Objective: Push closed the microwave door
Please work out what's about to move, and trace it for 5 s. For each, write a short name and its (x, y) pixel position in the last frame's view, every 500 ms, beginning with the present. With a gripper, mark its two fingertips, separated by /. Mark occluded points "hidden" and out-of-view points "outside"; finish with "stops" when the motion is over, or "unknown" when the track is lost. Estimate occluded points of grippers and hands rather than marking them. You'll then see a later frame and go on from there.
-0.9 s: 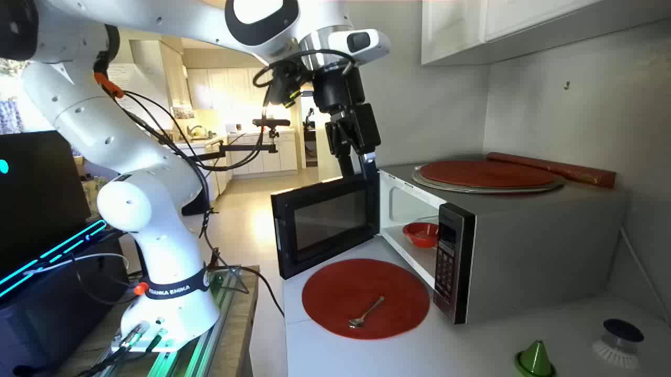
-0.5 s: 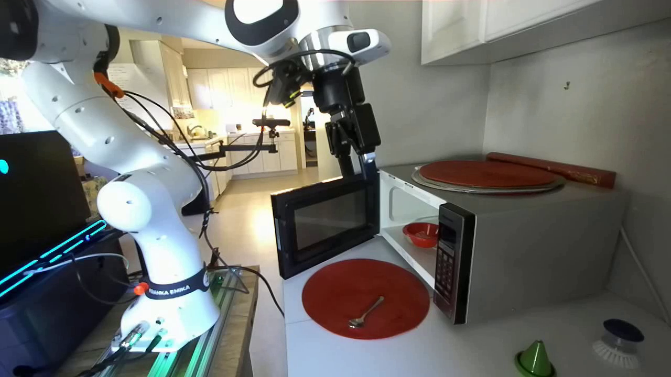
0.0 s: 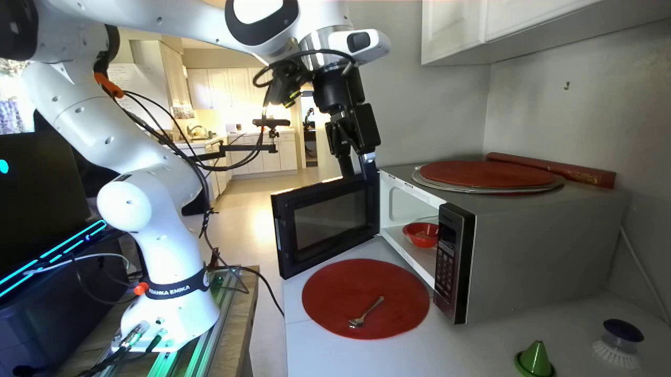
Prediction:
gripper: (372, 178)/(351, 177) (366, 164)/(346, 163) (328, 147)/(315, 149) (328, 131)/(318, 137) (332, 129)/(322, 134) (327, 129)/(322, 129) (304, 134)/(308, 131) (290, 163)/(296, 159) (291, 170)/(296, 166) (287, 185)/(290, 183) (287, 196)/(288, 196)

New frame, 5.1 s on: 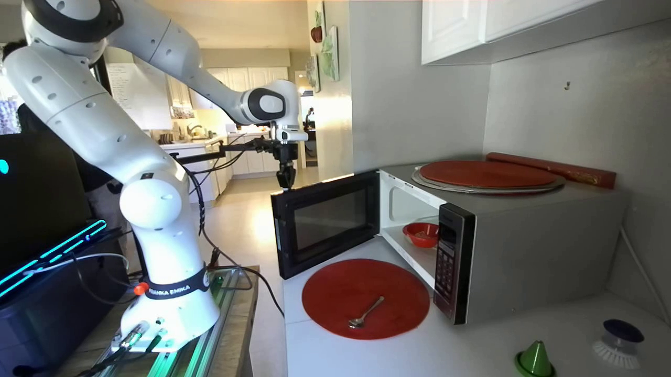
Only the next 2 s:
black microwave door: (325, 220) (331, 224) (363, 232) (400, 232) (395, 232)
gripper: (289, 199)/(289, 199) (302, 202)/(302, 202) (343, 206)/(343, 206) (322, 212)/(322, 212) (281, 181)/(282, 181)

